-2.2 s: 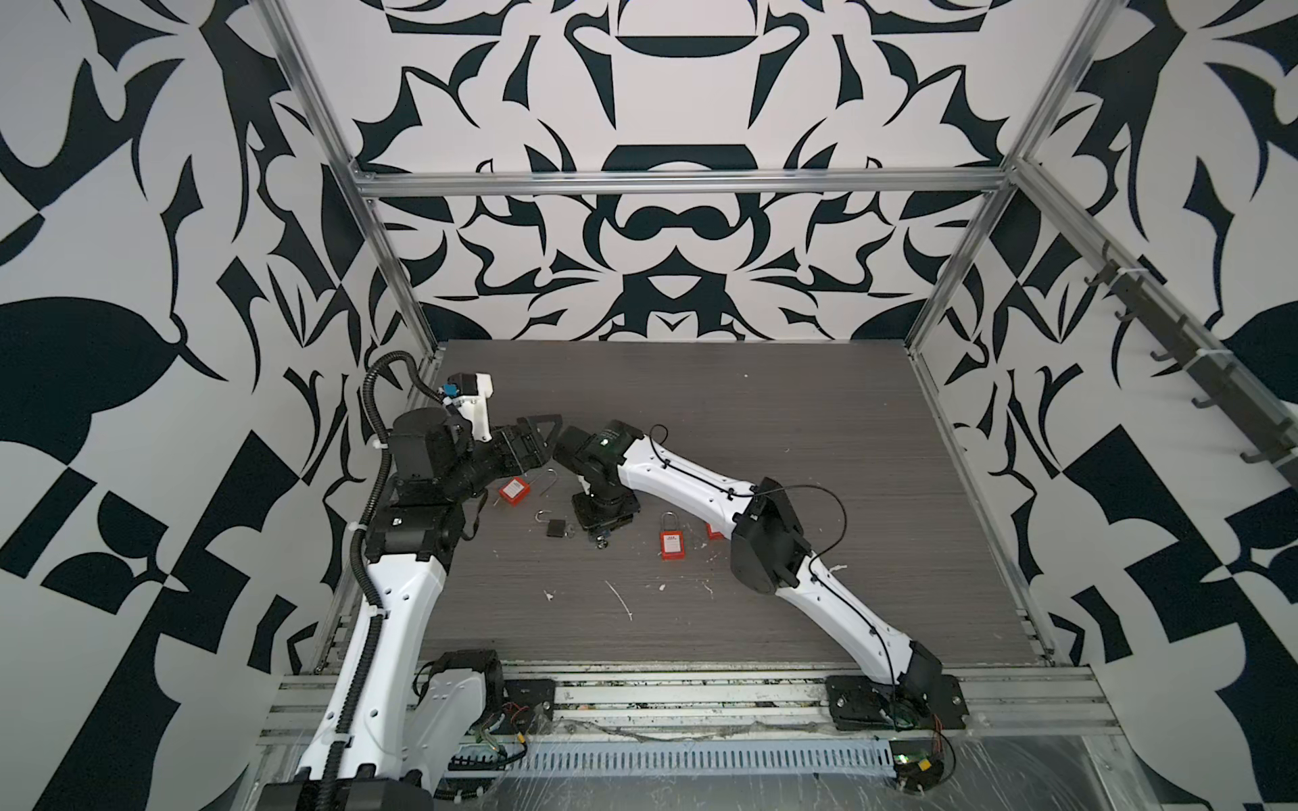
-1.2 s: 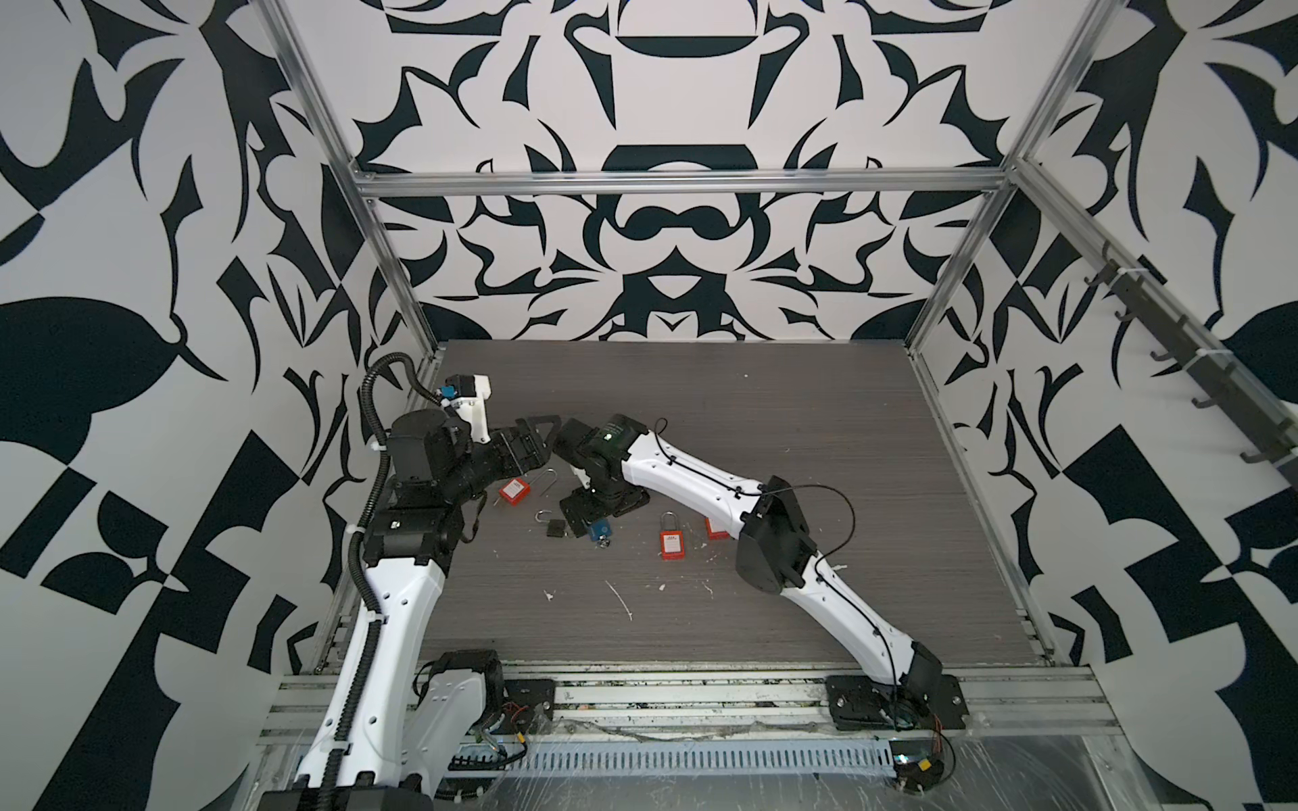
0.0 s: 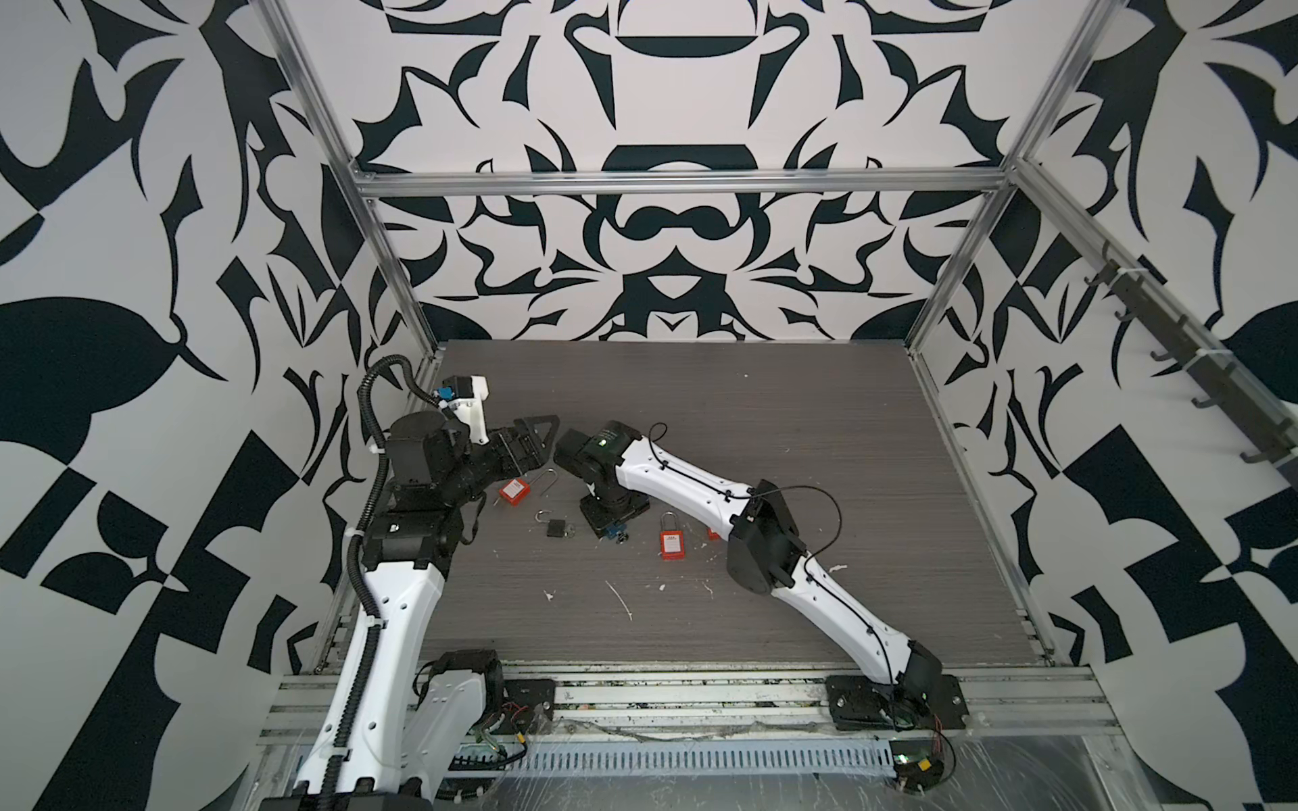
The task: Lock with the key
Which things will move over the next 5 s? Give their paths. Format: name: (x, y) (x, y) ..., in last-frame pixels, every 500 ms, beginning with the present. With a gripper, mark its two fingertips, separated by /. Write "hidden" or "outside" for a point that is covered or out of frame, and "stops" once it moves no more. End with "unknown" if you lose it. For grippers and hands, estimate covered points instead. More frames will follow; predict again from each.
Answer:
blue padlock: (614, 533) (615, 533) (617, 533) (620, 535) hidden hidden (689, 497) (689, 506) (688, 515) stops
robot's left gripper: (516, 430)/(556, 419) (517, 430)/(556, 419) (517, 430)/(556, 419) (517, 432)/(556, 420) (519, 430)/(557, 422) (551, 442)/(582, 451) (622, 466)/(634, 498) (661, 485)/(663, 514) (666, 496)/(667, 511) (669, 501)/(669, 515) (670, 507)/(670, 511)
robot's right gripper: (603, 532)/(629, 515) (601, 531)/(623, 518) (602, 534)/(624, 520) (606, 537)/(622, 527) (625, 518)/(639, 506) (670, 501)/(678, 484) (689, 513)/(690, 492) (691, 528)/(690, 508) stops

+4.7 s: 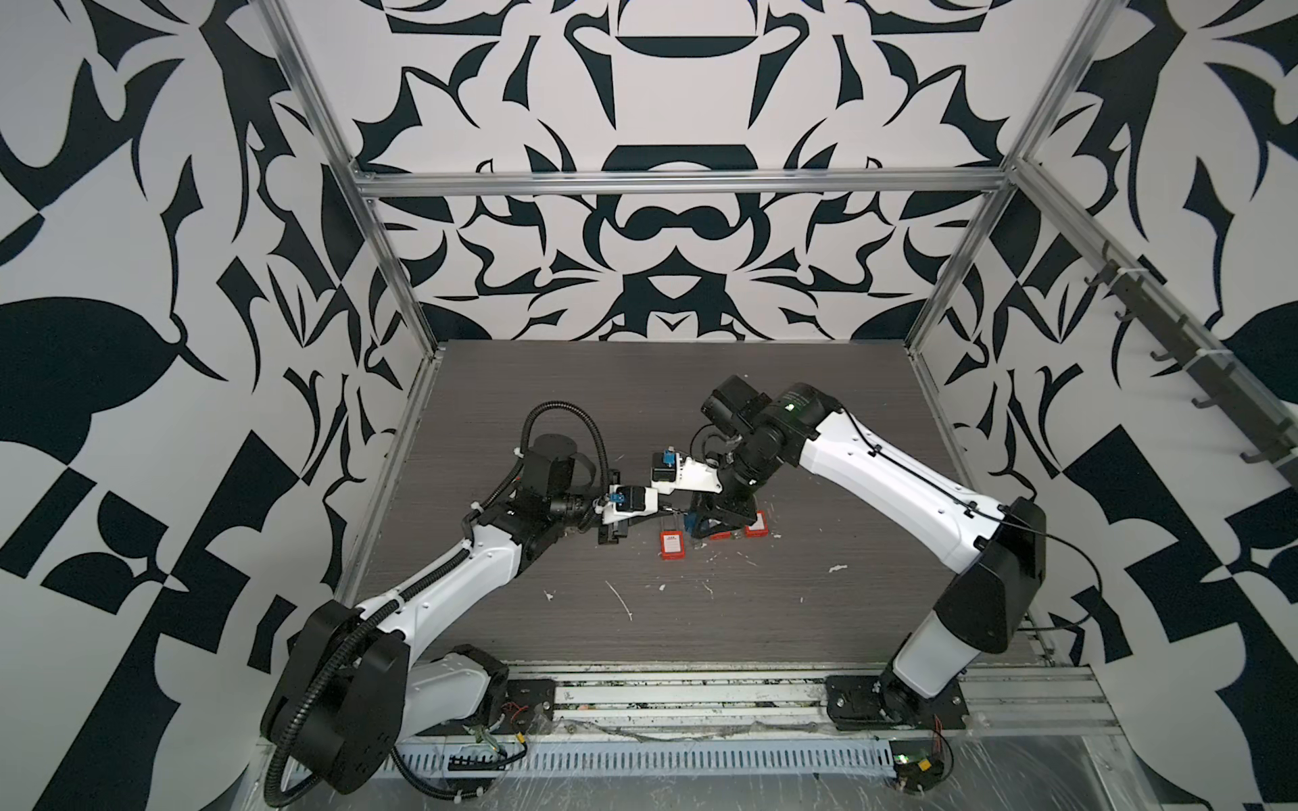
robot's left gripper: (670, 505)/(670, 513) (667, 506)/(668, 511) (665, 513)/(666, 517) (666, 514)/(667, 518) (668, 515)/(669, 519) (675, 523)/(676, 527) (688, 530)/(688, 534) (690, 527)/(691, 531) (695, 533)/(696, 537) (677, 522)/(678, 526) (674, 527)/(674, 532)
robot's right gripper: (694, 536)/(693, 516) (693, 530)/(692, 505) (697, 518)/(697, 478) (701, 525)/(699, 494) (696, 524)/(694, 512) (698, 532)/(696, 523) (708, 538)/(706, 529) (705, 535)/(704, 526) (706, 540)/(705, 531) (700, 542)/(696, 516) (718, 540)/(716, 522)

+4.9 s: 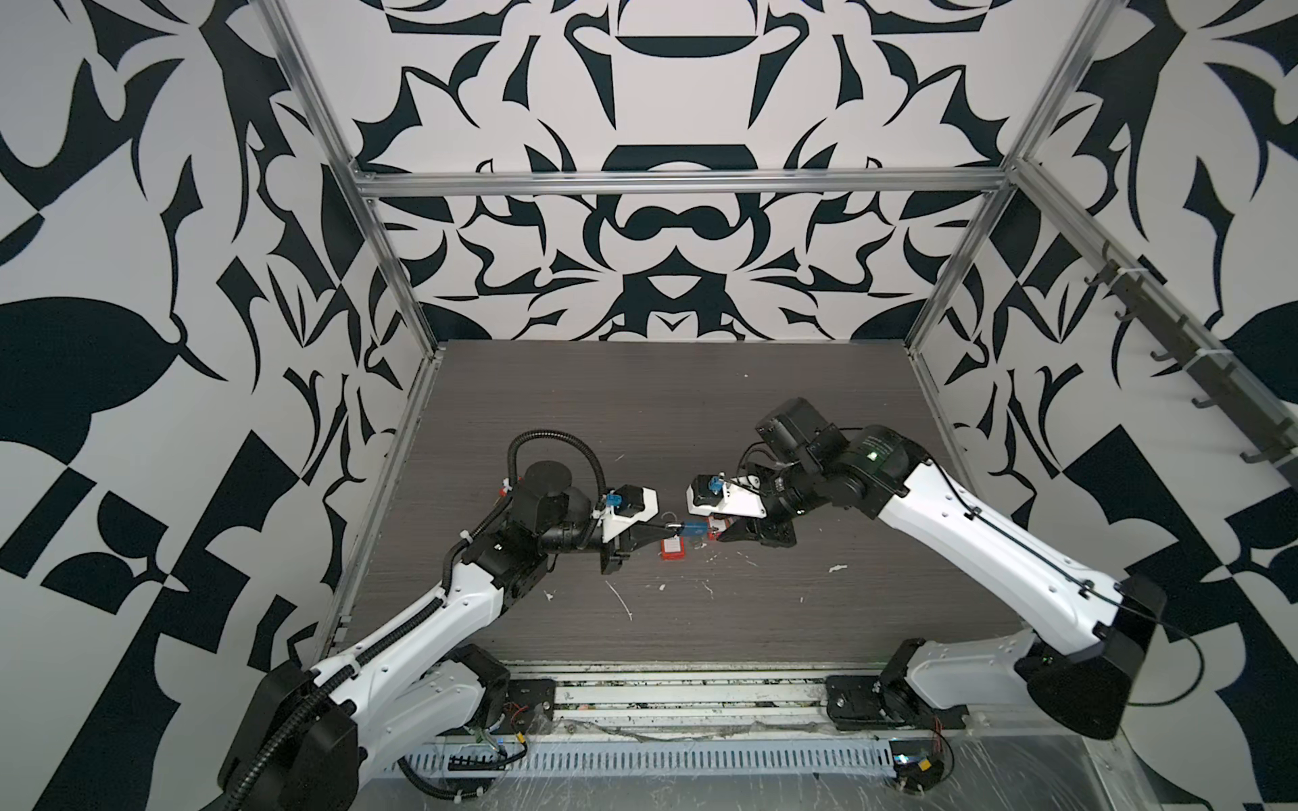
blue padlock: (692, 529) (692, 531) (692, 531) (689, 533) (688, 531) (679, 526) (669, 520) (641, 529) (630, 544) (621, 554) (621, 553)
robot's left gripper: (674, 527)/(674, 531) (673, 529)/(674, 533) (673, 530)/(674, 534) (669, 532)/(670, 536) (665, 529)/(666, 533) (661, 525)/(662, 530) (653, 520)/(654, 524) (626, 524)/(626, 528) (613, 540)/(614, 543) (614, 550)/(614, 553) (619, 538)/(619, 541)
robot's right gripper: (719, 539)/(716, 519) (713, 537)/(711, 528) (712, 532)/(712, 532) (711, 534)/(711, 533) (711, 531)/(710, 530) (727, 528)/(727, 527) (731, 526)/(731, 526) (717, 513)/(717, 513) (705, 509)/(705, 509) (697, 512)/(697, 512) (691, 525)/(691, 525)

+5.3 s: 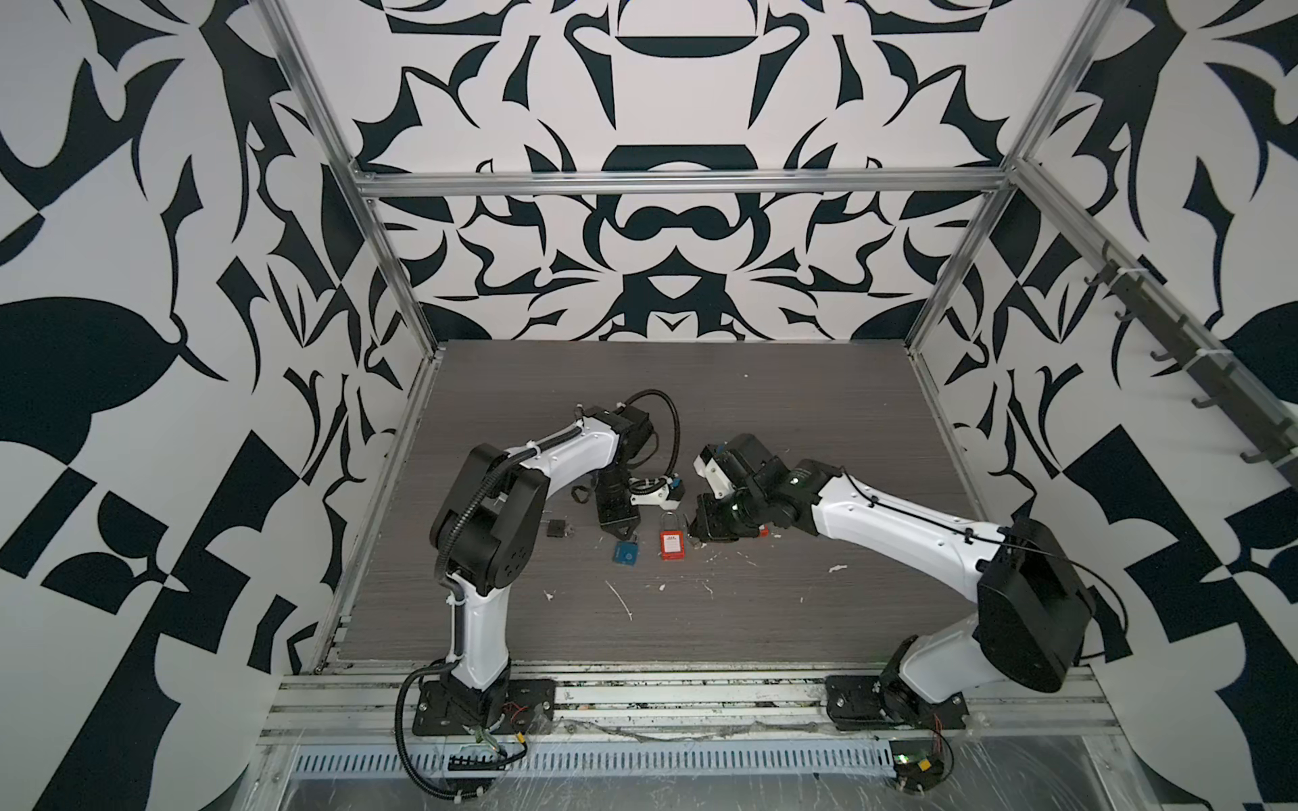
small key on ring: (692, 537) (668, 543) (651, 551) stops
robot's left gripper: (624, 525)/(626, 539) (601, 466)/(612, 483) (548, 459)/(574, 470) (530, 467)/(567, 471) (523, 483)/(567, 481) (531, 517)/(575, 509) (546, 530)/(589, 522) (563, 523)/(605, 518) (487, 479)/(531, 456) (488, 501)/(523, 470) (489, 501)/(524, 470)
robot's right gripper: (692, 531)/(692, 531) (673, 539)/(673, 539) (649, 550)/(650, 550) (641, 555)/(653, 555) (643, 512)/(658, 508) (681, 494)/(701, 482) (652, 485)/(673, 471) (640, 487)/(660, 467) (612, 514)/(611, 485) (579, 530)/(575, 504) (573, 531)/(570, 508)

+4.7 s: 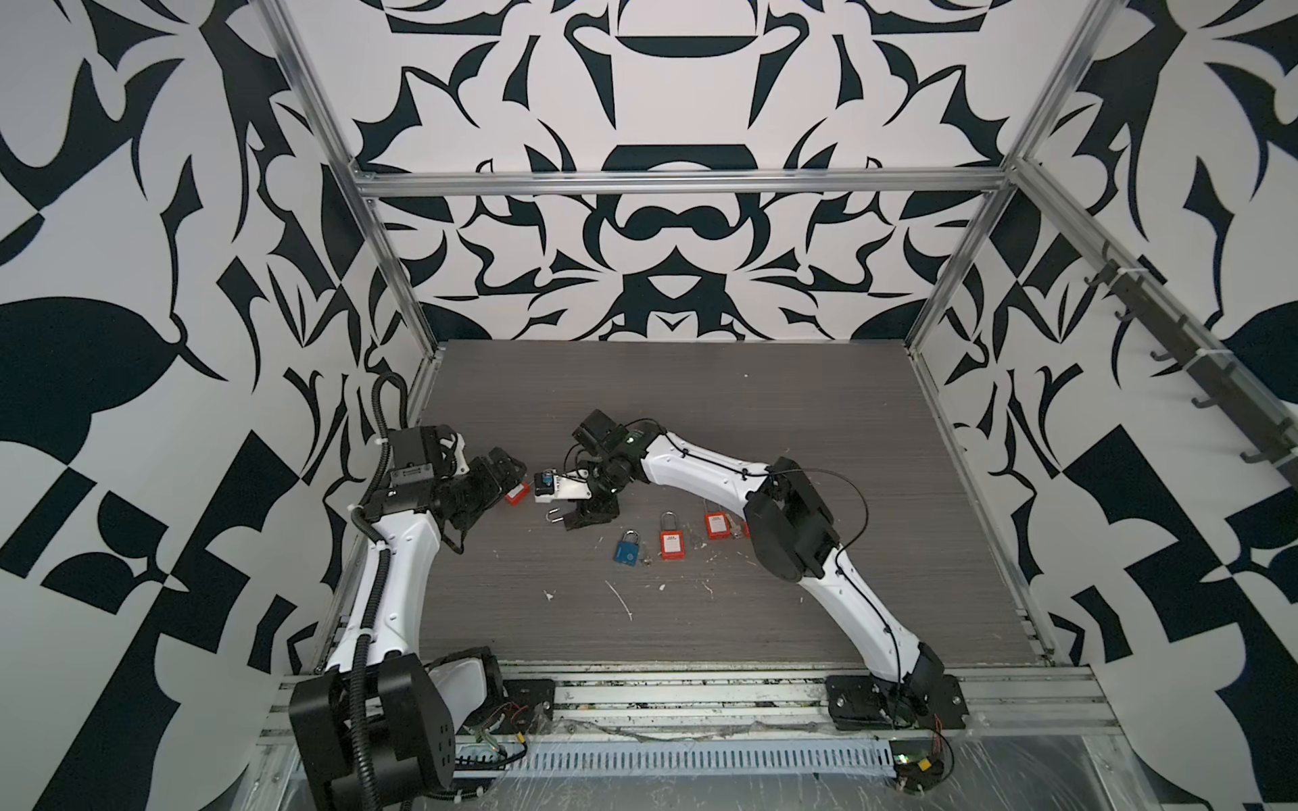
black padlock: (568, 519) (568, 519) (568, 519) (573, 514) (603, 489) (654, 484) (666, 502) stops
robot's left gripper: (489, 499)/(524, 467) (489, 501)/(524, 470) (492, 500)/(526, 469) (492, 500)/(526, 470) (506, 479)/(537, 461) (585, 464)/(607, 490) (633, 487)/(637, 525) (649, 487)/(650, 512) (657, 494)/(656, 507) (659, 503)/(659, 507) (655, 512)/(656, 516)
robot's right gripper: (573, 527)/(570, 502) (573, 530)/(570, 512) (577, 537)/(574, 517) (573, 534)/(572, 521) (610, 496)/(608, 481) (667, 502)/(664, 487) (680, 518)/(675, 503) (681, 522)/(676, 507) (681, 520)/(675, 505) (682, 522)/(676, 507) (689, 525)/(680, 492)

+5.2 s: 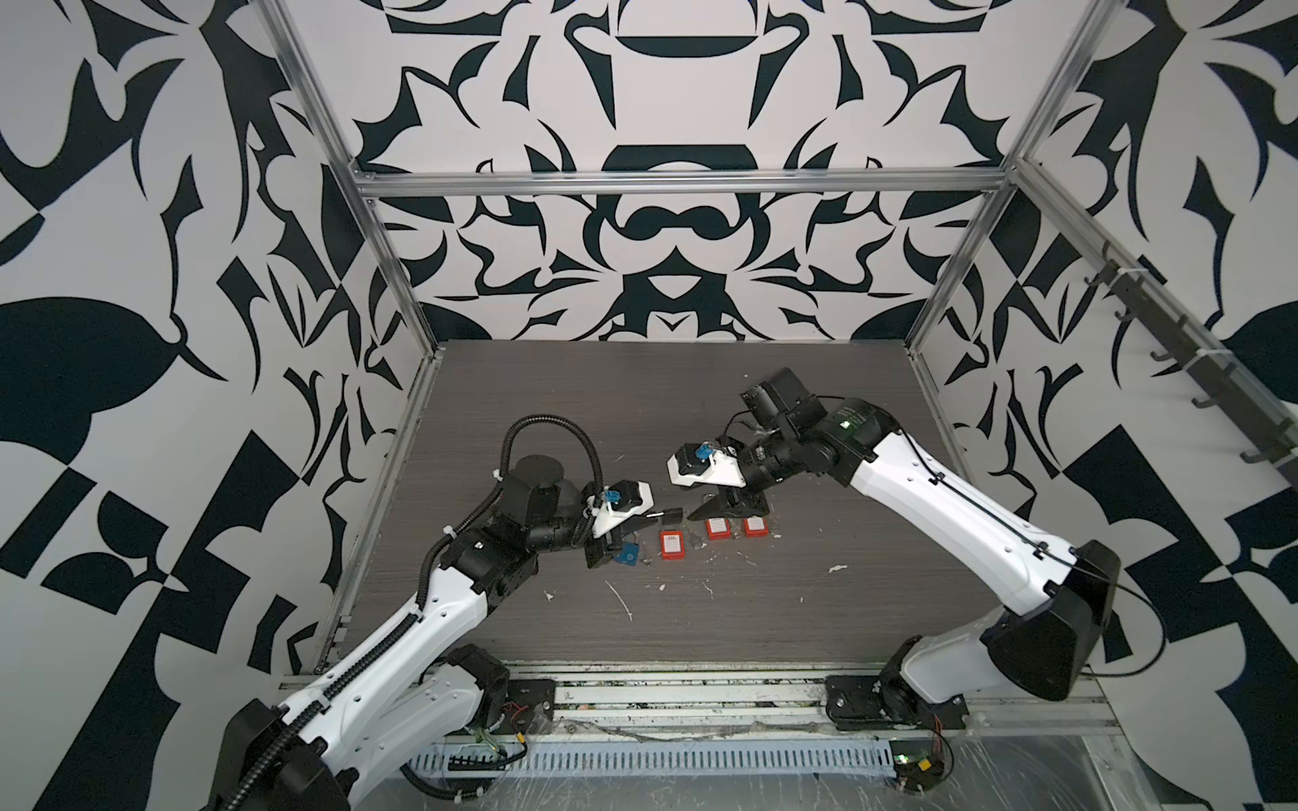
robot's right gripper: (690, 517)/(684, 489) (679, 532)/(674, 509) (675, 525)/(673, 518) (675, 525)/(673, 518) (673, 527)/(671, 520) (672, 533)/(670, 525) (673, 538)/(672, 531) (687, 544)/(682, 520) (700, 538)/(698, 523) (696, 537)/(694, 523) (692, 528)/(691, 518)

